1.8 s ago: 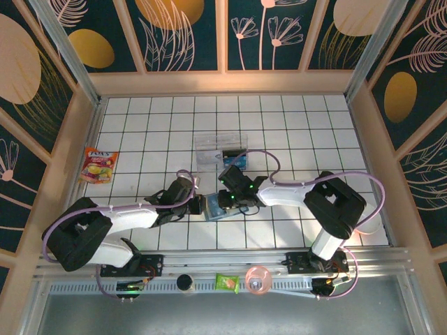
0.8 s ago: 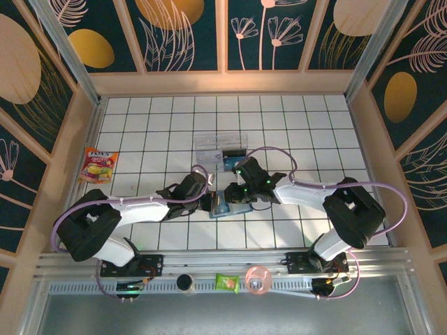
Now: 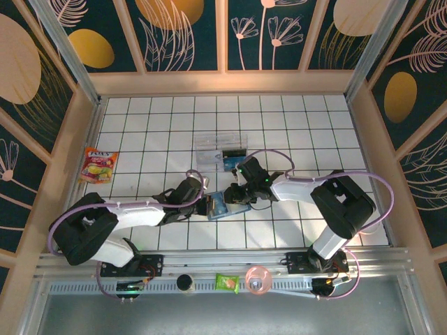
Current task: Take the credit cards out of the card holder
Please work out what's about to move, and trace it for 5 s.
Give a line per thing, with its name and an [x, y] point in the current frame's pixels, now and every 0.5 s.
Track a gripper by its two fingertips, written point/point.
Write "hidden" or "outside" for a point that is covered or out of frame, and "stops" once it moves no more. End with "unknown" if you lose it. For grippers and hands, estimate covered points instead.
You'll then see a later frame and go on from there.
blue credit card: [218, 204] [218, 204] [218, 204] [223, 201] [228, 199] [231, 185] [227, 173] [222, 171] [229, 162] [239, 148] [241, 149]
robot's left gripper: [211, 203]/[211, 203] [210, 204]/[210, 204] [211, 204]/[211, 204] [210, 204]/[211, 204] [210, 203]/[210, 203] [207, 187]/[214, 188] [212, 176]/[218, 177] [217, 174]/[218, 175] [223, 167]/[223, 167] [235, 148]/[235, 148] [235, 149]/[235, 150]
robot's right gripper: [225, 200]/[230, 201] [224, 201]/[229, 202] [222, 203]/[226, 203] [225, 201]/[225, 201] [235, 198]/[235, 198] [239, 183]/[239, 183] [235, 173]/[235, 173] [230, 172]/[230, 172] [242, 170]/[245, 170] [266, 165]/[270, 166] [272, 167]/[276, 168]

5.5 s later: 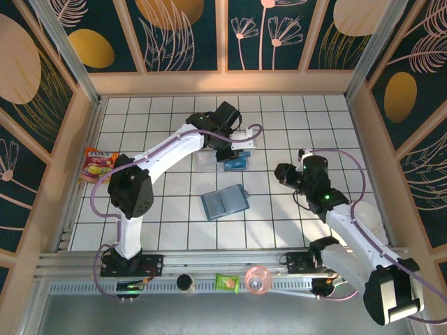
blue credit card: [240, 155] [238, 159] [237, 163] stops
robot's left gripper: [235, 155]/[235, 155] [235, 159]/[235, 159] [233, 159]/[233, 159] [232, 161]/[232, 161] [231, 157]/[232, 163] [232, 129]/[238, 139] [184, 159]/[205, 161] [172, 175]/[191, 172] [177, 177]/[192, 175] [200, 192]/[202, 192] [215, 196]/[216, 196]
robot's right gripper: [277, 168]/[280, 170] [276, 169]/[280, 171] [276, 169]/[279, 171] [275, 170]/[279, 172] [275, 170]/[279, 172] [258, 178]/[266, 180] [217, 197]/[225, 194] [210, 210]/[217, 205] [215, 206]/[215, 205] [215, 200]/[215, 200] [220, 194]/[228, 192]

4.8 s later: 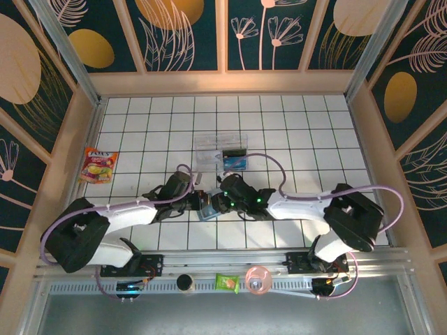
robot's left gripper: [207, 199]/[208, 199] [231, 205]/[232, 205] [218, 184]/[221, 184] [201, 197]/[206, 197] [197, 200]/[206, 199] [198, 206]/[204, 205] [199, 205]/[204, 205] [199, 205]/[202, 205] [200, 204]/[203, 204] [206, 196]/[206, 196] [203, 202]/[203, 202]
robot's right gripper: [214, 200]/[220, 198] [234, 187]/[240, 187] [231, 190]/[235, 189] [225, 199]/[227, 199] [227, 197]/[231, 196] [216, 198]/[220, 197] [218, 199]/[221, 199] [219, 199]/[219, 199] [224, 195]/[224, 195] [220, 195]/[224, 195] [219, 198]/[222, 198]

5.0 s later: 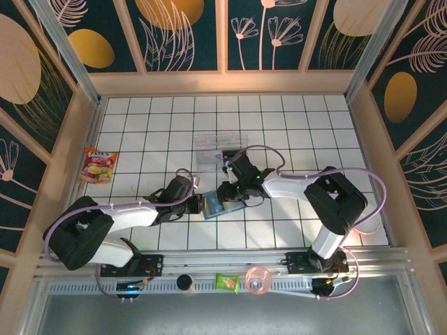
blue credit card: [214, 203] [214, 203] [217, 202] [224, 199] [228, 195] [223, 181] [221, 174] [220, 171] stops
robot's left gripper: [203, 202]/[203, 202] [203, 202]/[203, 202] [204, 202]/[204, 202] [204, 202]/[204, 202] [204, 193]/[212, 194] [212, 180]/[216, 181] [211, 173]/[214, 174] stops
robot's right gripper: [219, 198]/[222, 198] [219, 198]/[223, 199] [221, 198]/[221, 198] [229, 194]/[229, 194] [233, 189]/[233, 189] [230, 176]/[230, 176] [228, 169]/[228, 169] [228, 168]/[228, 168] [226, 166]/[226, 166] stops

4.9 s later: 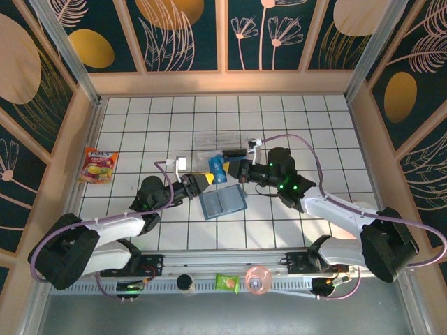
blue credit card: [218, 170] [218, 170] [215, 168] [217, 169] [229, 158] [239, 151] [237, 154] [237, 157] [237, 160] [236, 162] [236, 164]
robot's left gripper: [211, 175]/[213, 176] [209, 175]/[212, 176] [211, 174]/[212, 175] [211, 175]/[211, 175] [231, 153]/[231, 153] [232, 152]/[232, 152] [231, 153]/[232, 154] [231, 158]/[231, 158] stops
robot's right gripper: [224, 166]/[224, 166] [225, 167]/[225, 167] [223, 165]/[223, 165] [224, 166]/[225, 166] [258, 162]/[261, 162] [267, 168]/[269, 169] [269, 169]/[272, 170] stops

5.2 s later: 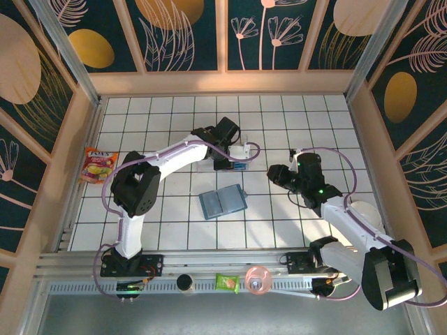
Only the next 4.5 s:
robot's left gripper: [230, 162]/[230, 162] [231, 160]/[231, 164] [235, 141]/[237, 149] [203, 138]/[225, 149] [166, 170]/[187, 167] [163, 179]/[178, 174] [187, 186]/[190, 185] [208, 200]/[208, 200] [228, 203]/[230, 203] [225, 194]/[226, 194]
robot's right gripper: [268, 171]/[271, 172] [267, 170]/[270, 172] [260, 173]/[266, 175] [227, 186]/[235, 184] [206, 207]/[215, 203] [208, 207]/[213, 203] [215, 203]/[215, 203] [212, 201]/[217, 200] [229, 192]/[235, 191] [235, 191]/[238, 191]

